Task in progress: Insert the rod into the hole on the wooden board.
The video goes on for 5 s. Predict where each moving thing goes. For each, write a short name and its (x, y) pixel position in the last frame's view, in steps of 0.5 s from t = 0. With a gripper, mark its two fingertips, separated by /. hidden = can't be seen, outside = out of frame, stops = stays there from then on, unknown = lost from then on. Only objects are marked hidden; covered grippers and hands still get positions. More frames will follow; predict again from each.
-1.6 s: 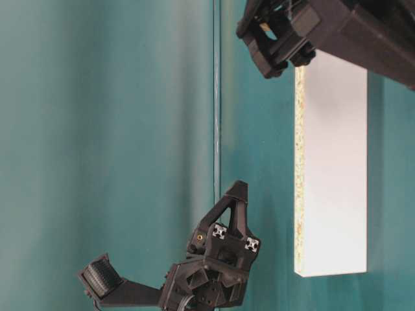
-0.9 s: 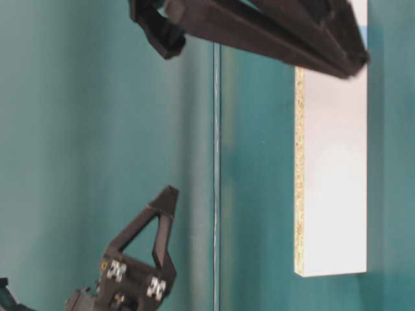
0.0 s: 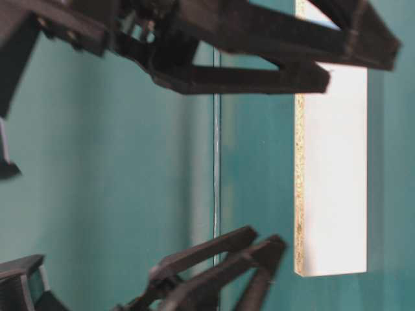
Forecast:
left gripper: (281, 240)/(252, 231) (319, 227)/(283, 221) (350, 217)/(307, 213) (350, 216)/(307, 212) (350, 216)/(307, 212) (350, 216)/(307, 212) (350, 216)/(307, 212) (350, 216)/(307, 212) (351, 218)/(309, 214) stops
right gripper: (396, 58)/(326, 82) (406, 99)/(375, 115) (414, 143)/(414, 150) (414, 193)/(414, 189) (414, 220)/(414, 213) (414, 231)/(414, 225) (414, 235)/(414, 229) (414, 236)/(414, 230) (414, 254)/(414, 247) (414, 255)/(414, 252) (414, 252)/(414, 250)

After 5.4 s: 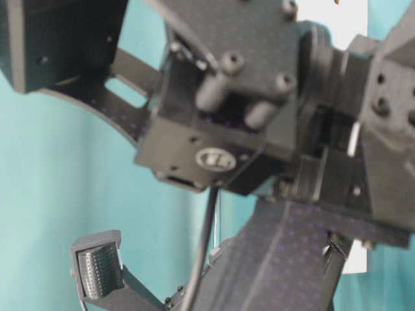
small wooden dowel rod: hidden hidden (331, 203) (291, 164) (252, 125) (219, 97) (214, 90) (221, 81) (191, 48) (227, 40) (259, 43)
left gripper: (353, 220)/(311, 216) (354, 220)/(312, 217) (355, 220)/(314, 217) (355, 219)/(318, 217) (355, 219)/(321, 217) (354, 219)/(325, 217) (354, 221)/(330, 221) (354, 226)/(337, 226) (356, 232)/(338, 232) stops
right gripper: (414, 246)/(414, 245) (404, 228)/(402, 225) (342, 224)/(334, 219) (295, 185)/(287, 184) (249, 146)/(241, 148) (212, 118)/(204, 122) (205, 107)/(199, 111) (211, 97)/(205, 101) (180, 58)/(174, 60) (215, 50)/(209, 52) (247, 54)/(240, 56)

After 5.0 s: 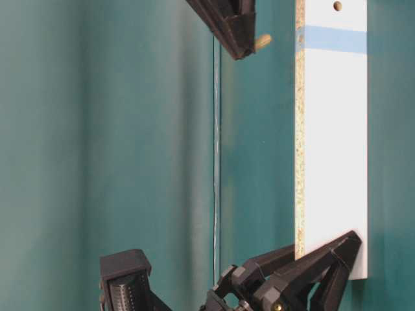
small wooden dowel rod: (260, 43) (271, 45) (289, 50) (290, 51) (293, 46) (294, 43) (291, 39) (292, 38) (298, 34) stops
right gripper: (248, 54)/(242, 56) (259, 56)/(253, 58) (277, 62)/(271, 64) (279, 63)/(273, 66) (283, 59)/(276, 61) (283, 56)/(277, 59) (282, 42)/(276, 45) (285, 40)/(279, 43) (296, 37)/(289, 40) (302, 35)/(291, 38) (321, 24)/(288, 28)

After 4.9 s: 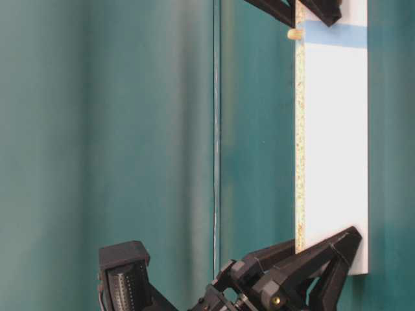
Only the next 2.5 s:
left gripper: (357, 230)/(338, 229) (358, 231)/(338, 230) (358, 231)/(337, 231) (381, 246)/(326, 236) (332, 232)/(292, 220) (275, 231)/(246, 221)
right gripper: (334, 22)/(298, 25) (255, 35)/(237, 45) (244, 32)/(228, 41) (243, 32)/(226, 41) (214, 27)/(199, 37) (197, 0)/(186, 0)

